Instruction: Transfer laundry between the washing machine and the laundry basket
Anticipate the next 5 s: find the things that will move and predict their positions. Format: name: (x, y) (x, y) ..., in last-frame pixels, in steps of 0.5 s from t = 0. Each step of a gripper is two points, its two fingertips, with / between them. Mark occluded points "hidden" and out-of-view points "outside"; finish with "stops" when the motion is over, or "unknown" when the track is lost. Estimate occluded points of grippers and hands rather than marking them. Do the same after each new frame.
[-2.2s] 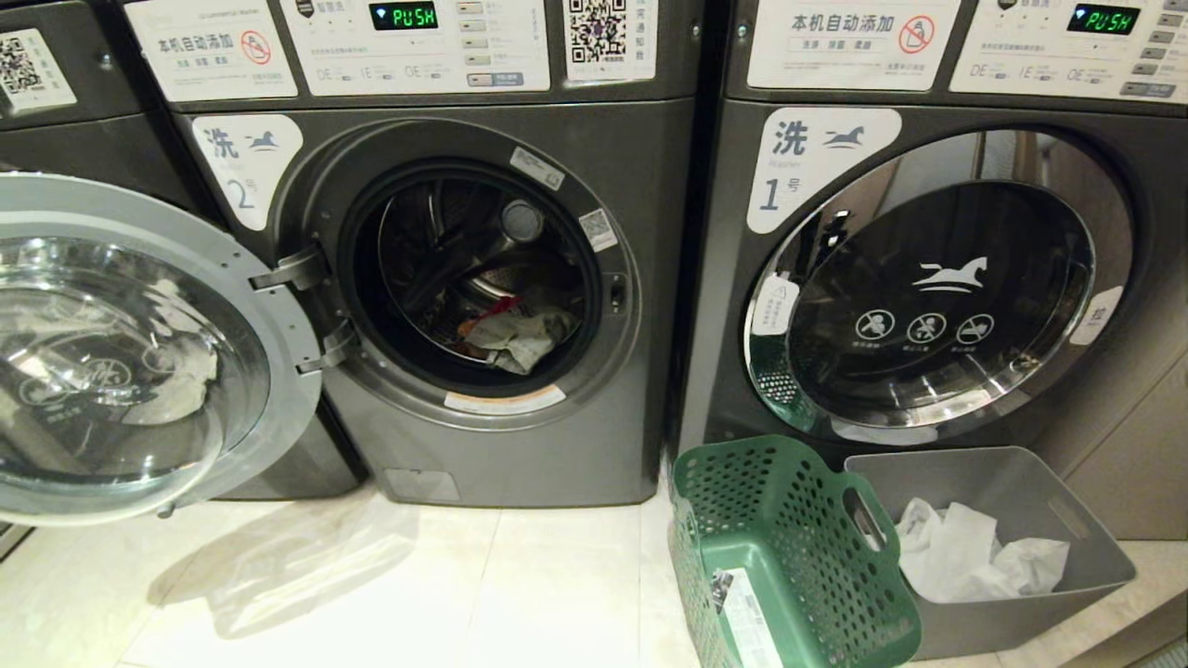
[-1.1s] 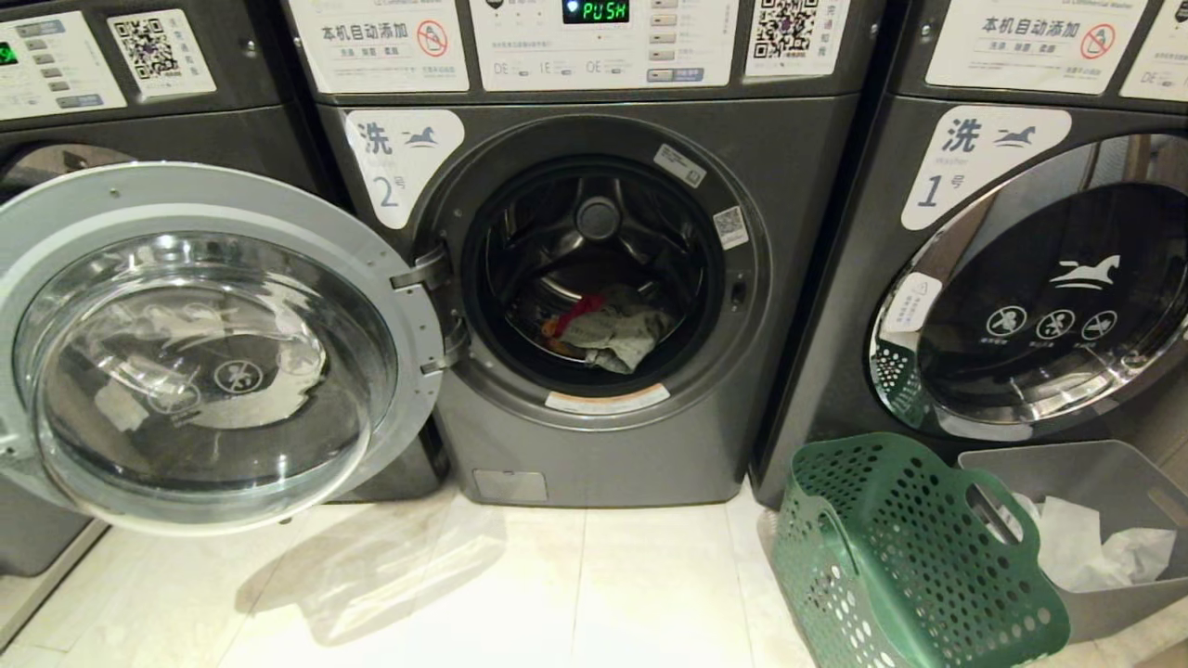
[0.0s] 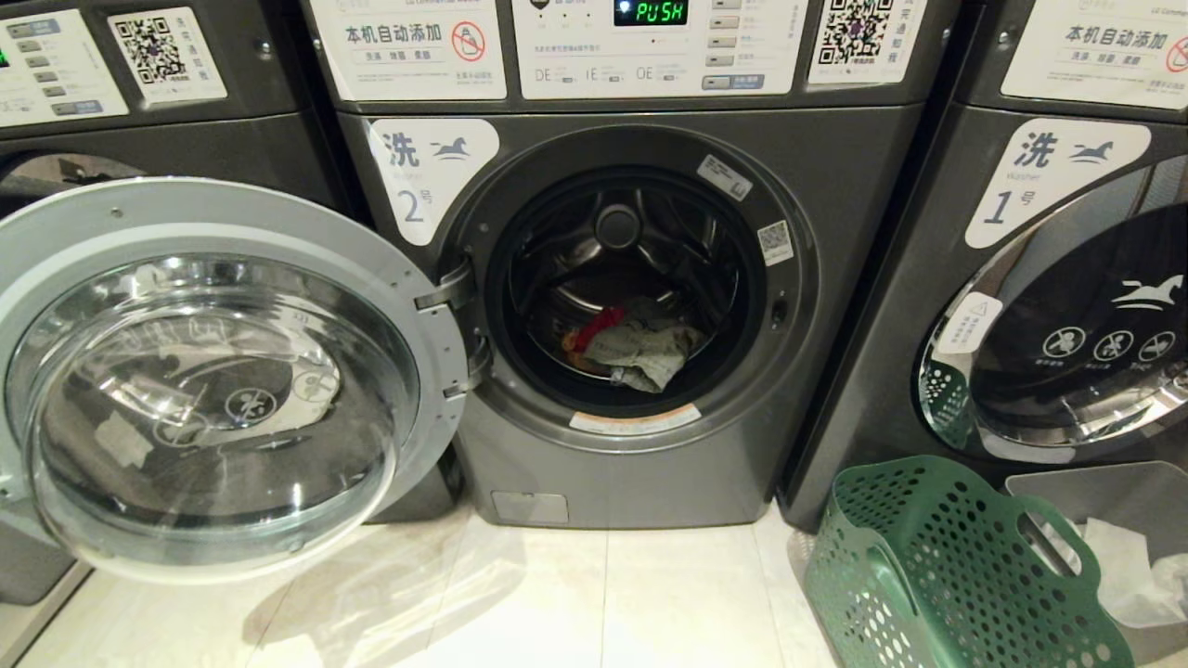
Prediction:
grey denim garment: (637, 351) (644, 377) (644, 388) (710, 395) (784, 408) (821, 402) (837, 378) (853, 354) stops
red shirt: (605, 330) (607, 357) (607, 364) (671, 367) (742, 378) (778, 370) (794, 342) (810, 315) stops
robot's right gripper: outside outside outside outside outside outside outside outside outside (1121, 531)/(1124, 530) (896, 486)/(931, 470)

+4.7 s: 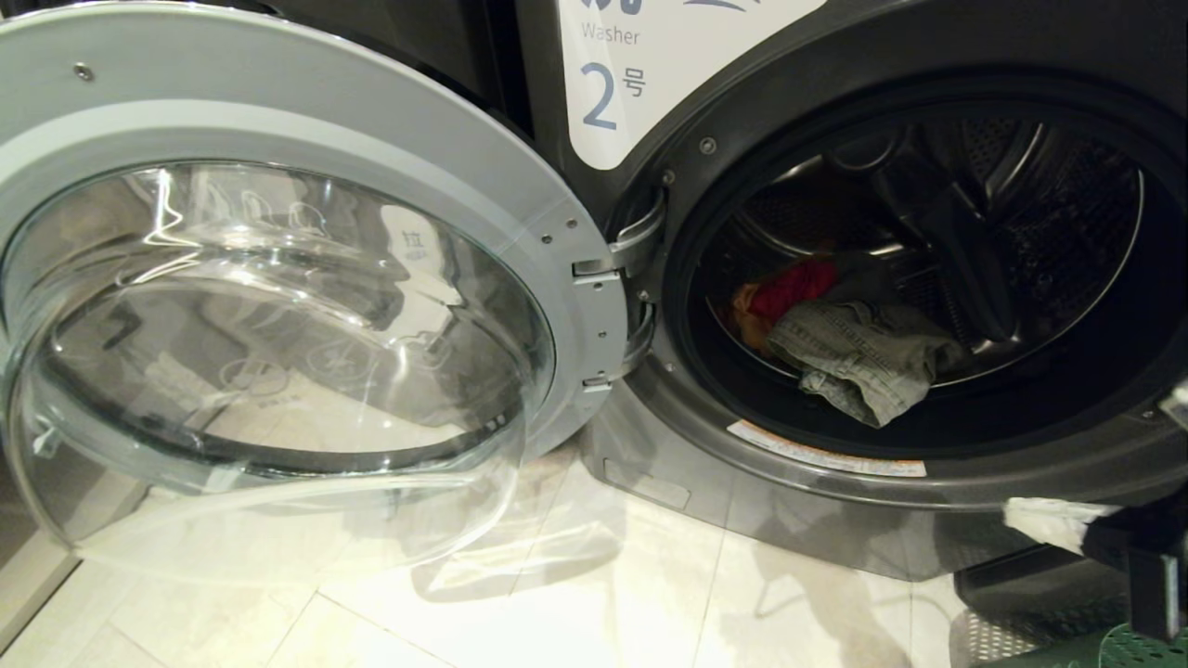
grey denim garment: (859, 351) (859, 351) (859, 351) (859, 351) (859, 351) (859, 350) (859, 347) (868, 348) (906, 380) (969, 438) (1032, 497)
robot's right gripper: (1014, 501)/(1017, 499) (871, 455)/(921, 443) (847, 383)/(926, 378) (824, 353)/(908, 346) (804, 353)/(884, 347) (812, 362)/(878, 357) (838, 357)/(856, 356) (845, 352)/(860, 351) (889, 373)/(909, 373) (1092, 433)/(1119, 432) outside

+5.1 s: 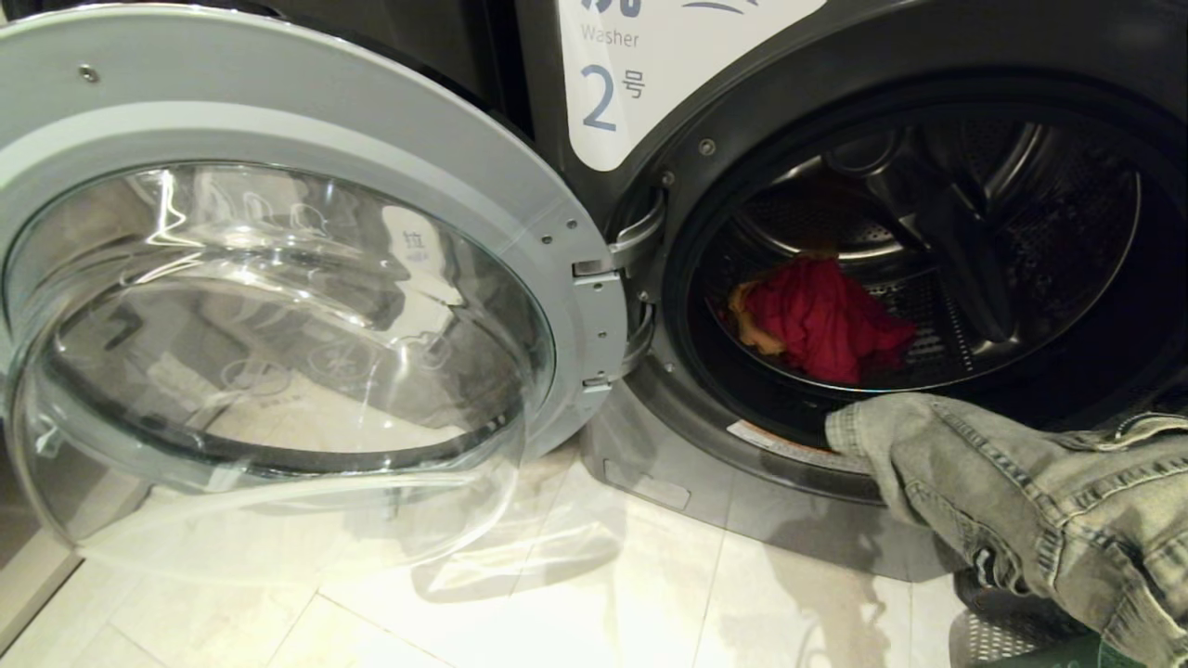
grey denim garment: (1049, 512) (1053, 520) (1054, 523) (1050, 534) (1030, 547) (1013, 584) (939, 589) (887, 590) (887, 590) (890, 591) (898, 595)
red shirt: (824, 319) (778, 311) (643, 298) (528, 302) (531, 302) (531, 302) (531, 302) (531, 302) (531, 302) (534, 302) (543, 301)
robot's right gripper: outside outside outside outside outside (1115, 574)/(1141, 583) (1064, 558)/(1141, 585) (1055, 552)/(1171, 583) (1036, 594)/(1161, 540) (1052, 596)/(1133, 547) (1077, 575)/(1081, 572)

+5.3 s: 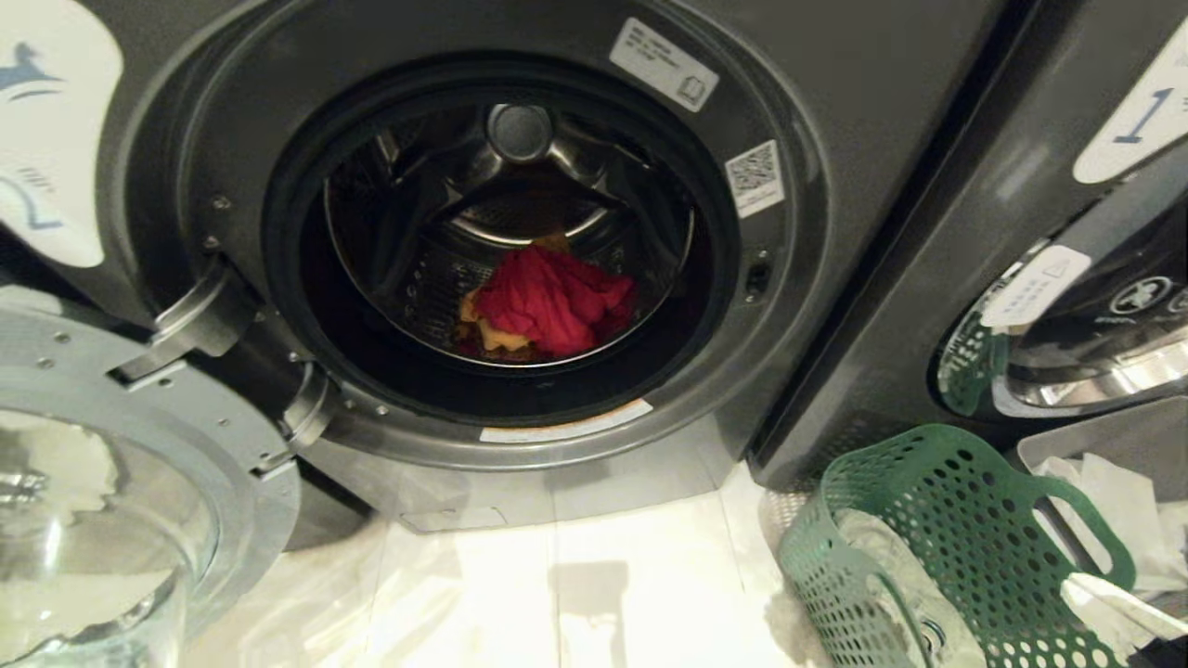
red shirt: (549, 301) (674, 315) (799, 330) (898, 341) stops
robot's right gripper: (1070, 577)/(1075, 574) (1069, 569)/(1074, 566) (1067, 565)/(1072, 563) (985, 518)/(989, 517) (911, 444)/(955, 443) (891, 393)/(970, 403) (861, 334)/(942, 349) (885, 303)/(961, 327) (885, 305)/(954, 335) (861, 324)/(918, 359) (838, 325)/(889, 359)

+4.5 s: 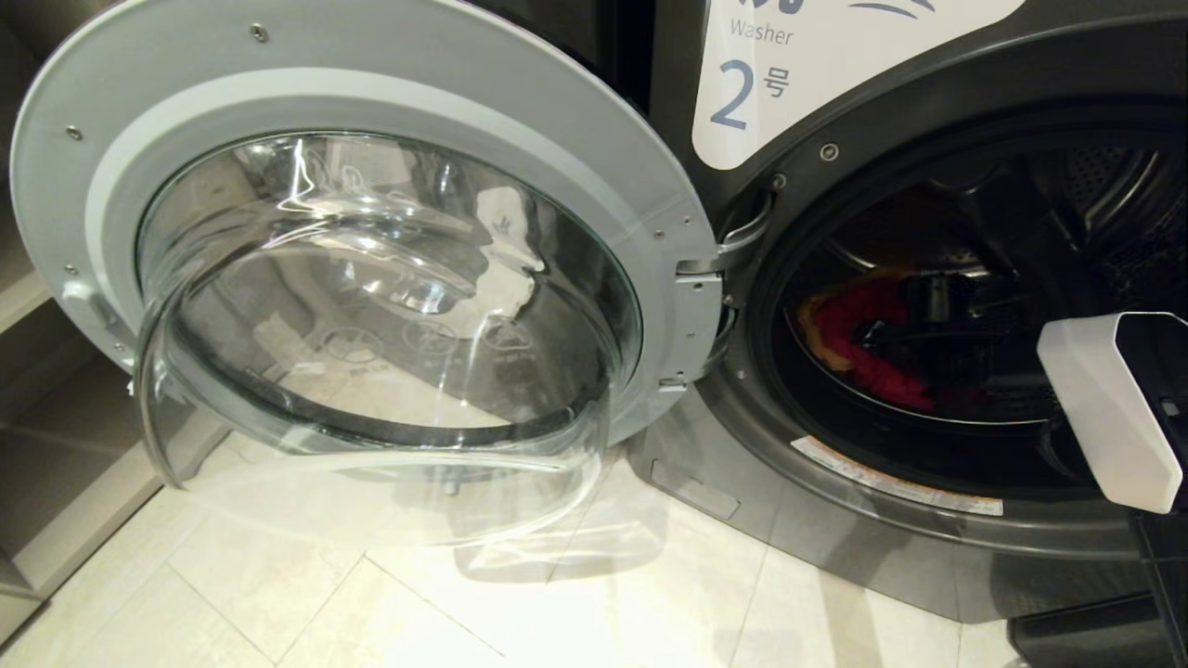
red shirt: (895, 341) (890, 341) (887, 336) (883, 329) (885, 329) (895, 330) (906, 330) (919, 340) (981, 351) (1027, 380) (1060, 419)
robot's right gripper: (860, 324)/(916, 360) (836, 325)/(887, 359) (828, 345)/(885, 365) (826, 351)/(874, 365) (850, 348)/(855, 349) (901, 303)/(908, 305) (920, 296)/(928, 298) (943, 311)/(952, 312) (1027, 311)/(1038, 312) (1145, 356)/(1159, 357) outside

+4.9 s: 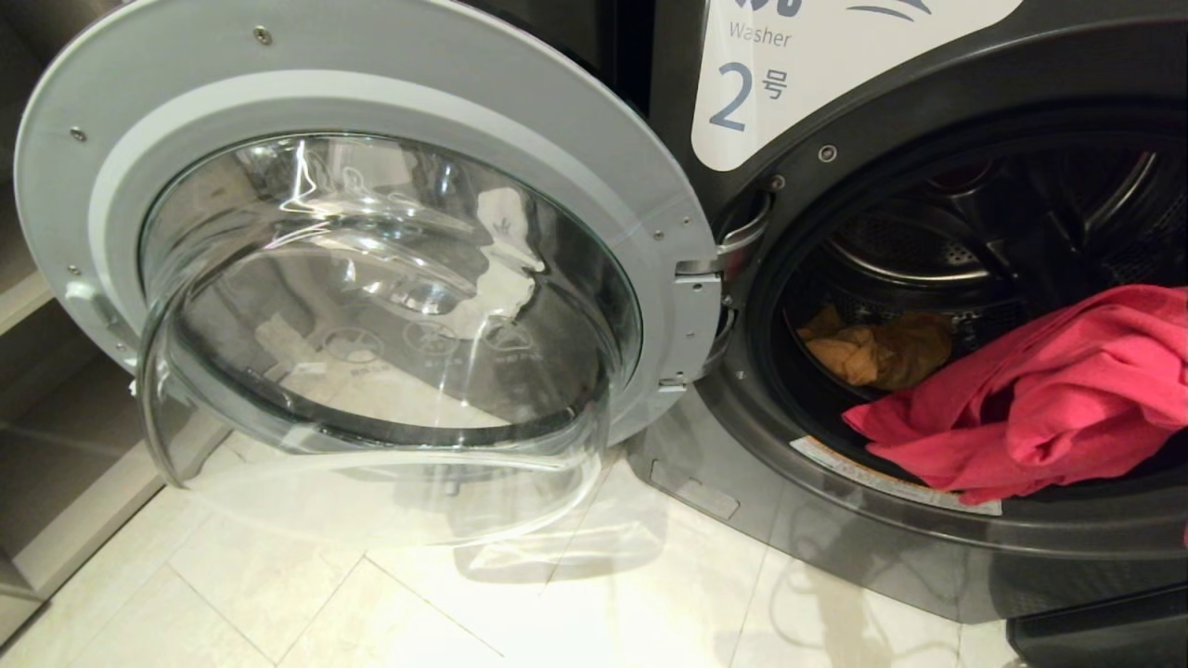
grey denim garment: hidden hidden hidden hidden (903, 605) (854, 584) stops
red shirt: (1058, 403) (1065, 464) (1051, 488) (1022, 514) (1038, 557) (1015, 552) (1004, 574) (1016, 423) (1041, 368) (1032, 426) (978, 522)
robot's right gripper: outside outside outside outside outside outside (1160, 559)/(1173, 562) outside outside outside (1105, 448)/(1159, 453)

